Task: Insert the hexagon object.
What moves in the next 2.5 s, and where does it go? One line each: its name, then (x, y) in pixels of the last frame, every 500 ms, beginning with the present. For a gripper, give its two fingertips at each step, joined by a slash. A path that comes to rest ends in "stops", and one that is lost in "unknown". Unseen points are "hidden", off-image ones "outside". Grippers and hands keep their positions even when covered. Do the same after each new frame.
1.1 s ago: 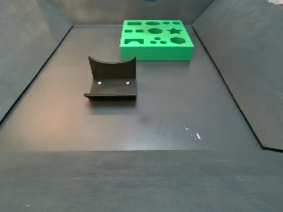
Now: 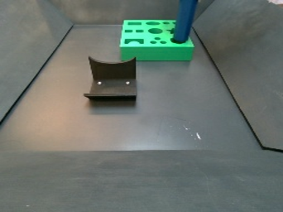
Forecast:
blue hexagonal peg: (186, 17) (189, 17) (188, 17) (187, 17) (182, 19) (177, 21)
robot gripper: (180, 1)/(199, 2) (182, 2)/(203, 4) (182, 2)/(202, 4) (180, 2)/(200, 3) (174, 3)/(194, 4) (168, 5)/(188, 7)

